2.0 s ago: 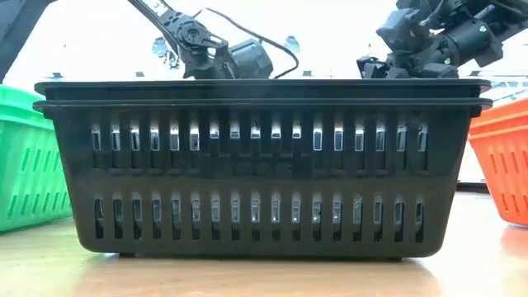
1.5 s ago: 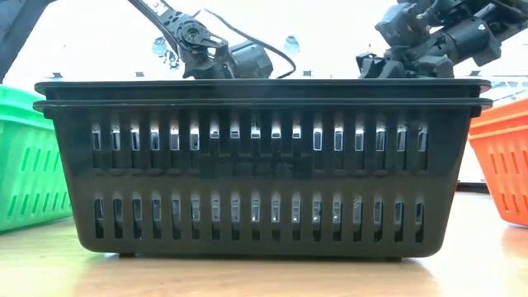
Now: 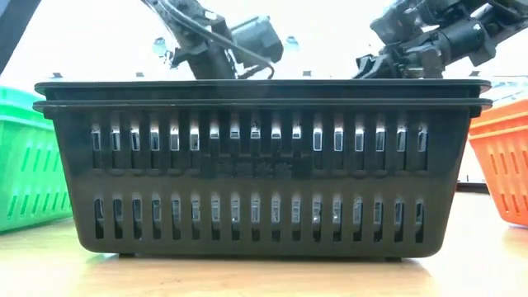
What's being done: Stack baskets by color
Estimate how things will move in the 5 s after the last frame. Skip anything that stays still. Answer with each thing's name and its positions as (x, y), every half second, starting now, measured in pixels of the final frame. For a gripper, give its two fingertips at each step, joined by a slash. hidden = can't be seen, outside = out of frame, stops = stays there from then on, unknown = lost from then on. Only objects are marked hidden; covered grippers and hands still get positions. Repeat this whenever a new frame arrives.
black slotted basket: hidden hidden hidden hidden (365, 73) (365, 77) (356, 79) (361, 32) (340, 3) (300, 12) (289, 33)
robot's left gripper: (259, 167)/(259, 168) (284, 124)/(282, 125) (286, 107)/(284, 109) (283, 92)/(281, 92) (302, 72)/(299, 74) (305, 67)/(303, 68) (309, 47)/(304, 55) (265, 7)/(252, 33) outside (226, 25)/(229, 26) (230, 27)/(231, 26)
robot's right gripper: (338, 91)/(335, 90) (349, 78)/(341, 78) (379, 81)/(364, 84) (370, 87)/(367, 88) (348, 45)/(342, 49) (344, 72)/(341, 74) (352, 79)/(351, 79) (365, 47)/(365, 48) (355, 3)/(355, 5) (317, 19)/(317, 21) (294, 68)/(293, 71)

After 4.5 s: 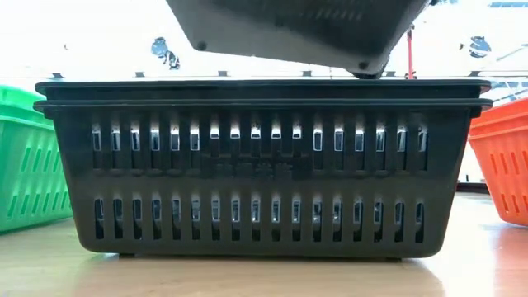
black slotted basket: (300, 12) (289, 33) (277, 54) (278, 103) (280, 148) stops
two nested black baskets: (262, 167) (268, 168) (274, 168) (278, 170) stops
robot's left gripper: (226, 25)/(229, 26) (230, 27)/(231, 26) (230, 27)/(231, 25) (230, 27)/(231, 25) (233, 25)/(235, 23) (232, 25)/(234, 23) (210, 33)/(210, 30) (169, 43)/(169, 43) (148, 65)/(148, 65) (136, 68)/(136, 68) (131, 71)/(130, 71)
robot's right gripper: (317, 19)/(317, 21) (294, 68)/(293, 71) (306, 95)/(305, 97) (303, 97)/(303, 100) (315, 18)/(306, 47) outside (364, 26)/(363, 26) (377, 63)/(376, 63) (395, 89)/(395, 89) (398, 76)/(398, 76) (403, 69)/(403, 69)

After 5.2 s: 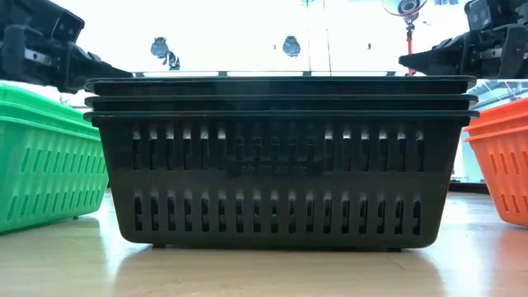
robot's left gripper: (131, 76)/(131, 76) (131, 80)/(131, 80) (127, 73)/(127, 73) (128, 60)/(128, 59) (128, 55)/(128, 55) (117, 58)/(117, 58) (112, 62)/(112, 62) (120, 61)/(119, 60) stops
robot's right gripper: (404, 69)/(404, 69) (408, 60)/(408, 60) (421, 55)/(421, 55) (421, 56)/(421, 56) (417, 77)/(417, 77) stops

